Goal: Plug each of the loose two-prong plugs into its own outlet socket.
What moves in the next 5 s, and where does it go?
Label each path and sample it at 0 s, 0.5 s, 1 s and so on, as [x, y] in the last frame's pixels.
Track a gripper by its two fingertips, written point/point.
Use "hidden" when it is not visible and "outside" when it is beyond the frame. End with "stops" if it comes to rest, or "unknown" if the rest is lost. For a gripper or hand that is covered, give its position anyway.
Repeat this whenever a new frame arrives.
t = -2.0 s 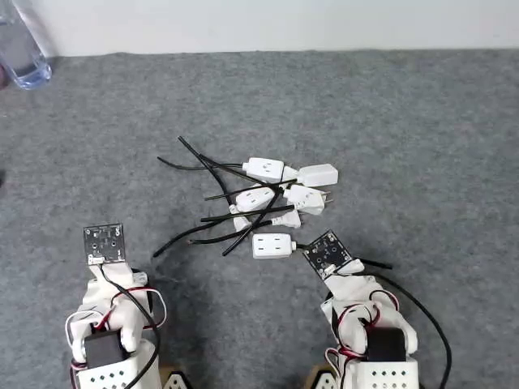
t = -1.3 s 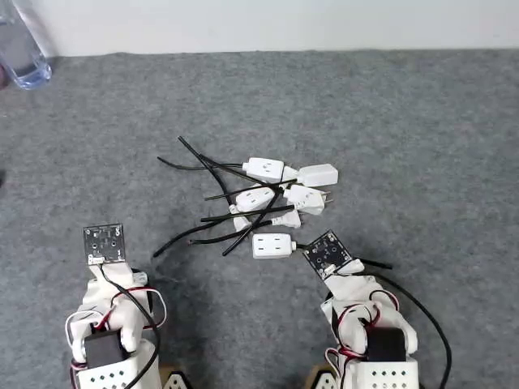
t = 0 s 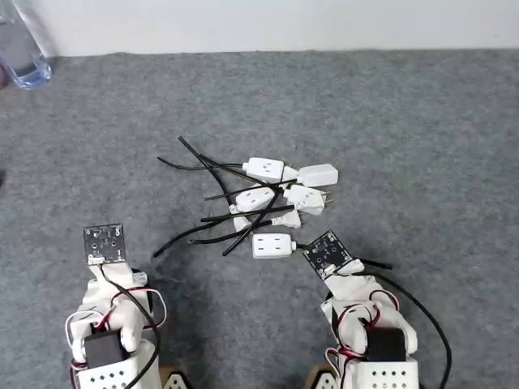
left gripper: [114, 265]/[123, 264] [114, 265]/[123, 264] [114, 265]/[123, 264] [114, 265]/[123, 264] [114, 265]/[123, 264] [115, 263]/[125, 262] [121, 255]/[133, 254] [130, 244]/[145, 242] [131, 236]/[148, 232] [130, 227]/[149, 222] [123, 217]/[147, 211]
right gripper: [340, 267]/[349, 260] [340, 267]/[349, 260] [340, 267]/[349, 260] [340, 267]/[349, 260] [340, 267]/[349, 260] [340, 267]/[349, 260] [340, 267]/[349, 260] [340, 267]/[349, 260] [338, 260]/[349, 253] [335, 251]/[347, 245] [346, 237]/[362, 230]

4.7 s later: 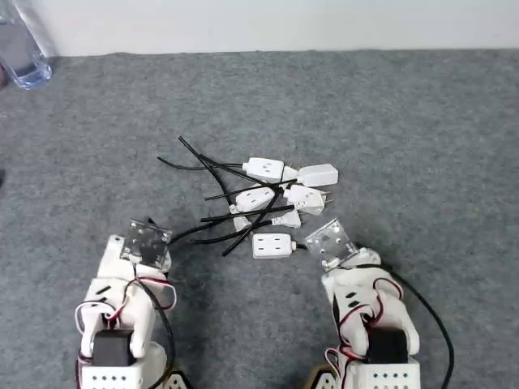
white two-prong plug with black cord: hidden hidden hidden [414, 213] [452, 225] [474, 237] hidden [339, 256] stops
left gripper: [130, 224]/[149, 218] [119, 212]/[146, 207] [108, 201]/[143, 195] [99, 194]/[141, 189] [99, 209]/[138, 202] [102, 218]/[138, 210] [112, 225]/[148, 220] [129, 231]/[165, 232] [136, 233]/[172, 237] stops
right gripper: [334, 248]/[347, 241] [354, 229]/[371, 223] [374, 210]/[396, 204] [398, 197]/[423, 193] [438, 207]/[464, 208] [433, 222]/[457, 224] [363, 232]/[392, 223] [335, 234]/[382, 215] [346, 226]/[392, 209] [322, 222]/[360, 203] [303, 229]/[337, 208]

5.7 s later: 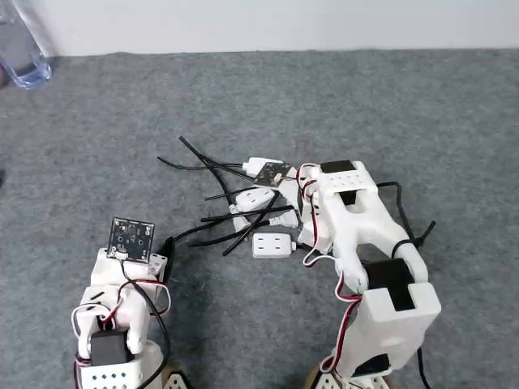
white two-prong plug with black cord: [336, 253] hidden hidden hidden hidden hidden hidden [449, 257] stops
right gripper: [302, 246]/[330, 226] [310, 243]/[325, 231] [371, 227]/[385, 218] [398, 226]/[413, 216] [412, 230]/[429, 218] [427, 234]/[445, 220] [375, 217]/[395, 197] [335, 209]/[353, 185] [311, 216]/[324, 188] [307, 216]/[316, 194] [317, 211]/[322, 197]

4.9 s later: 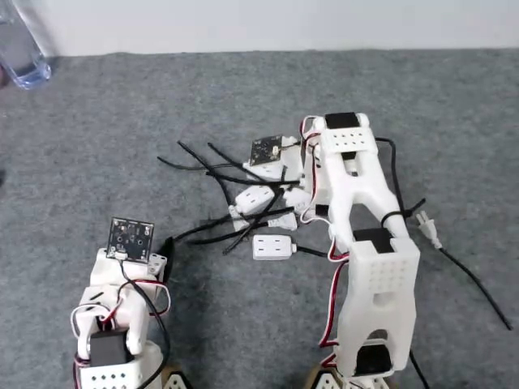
white two-prong plug with black cord: [282, 211] [322, 194] [374, 195] [444, 224] [478, 240] stops
left gripper: [136, 233]/[172, 237] [136, 233]/[172, 237] [136, 233]/[172, 237] [136, 233]/[172, 237] [136, 233]/[172, 237] [135, 233]/[171, 236] [123, 231]/[161, 227] [115, 230]/[153, 221] [115, 223]/[155, 218] [118, 212]/[161, 213] [91, 182]/[146, 179]
right gripper: [308, 214]/[314, 199] [351, 201]/[356, 186] [404, 206]/[411, 192] [473, 240]/[484, 228] [502, 261]/[517, 247] [488, 247]/[508, 230] [416, 238]/[447, 220] [350, 255]/[391, 234] [332, 261]/[384, 240] [329, 256]/[393, 239] [344, 250]/[409, 240]

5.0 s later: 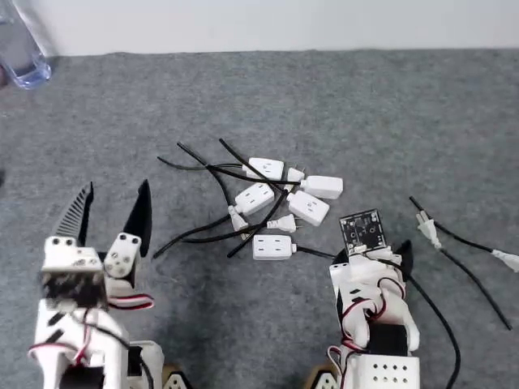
white two-prong plug with black cord: [253, 229] [253, 229] [253, 229] [253, 229] [253, 228] [250, 224] [246, 224] [247, 229] [248, 234] [249, 238] [250, 240]
white two-prong plug with black cord: [223, 193] [223, 193] [223, 193] [223, 193] [222, 192] [219, 193] [218, 195] [218, 198] [219, 201] stops
left gripper: [91, 182]/[146, 179] [90, 121]/[144, 121] [182, 174]/[217, 199] [217, 180]/[251, 203] [244, 187]/[272, 212] [241, 186]/[264, 209] [237, 186]/[258, 209] [241, 189]/[259, 210] [244, 193]/[260, 212] [243, 190]/[258, 209] [238, 179]/[253, 197]

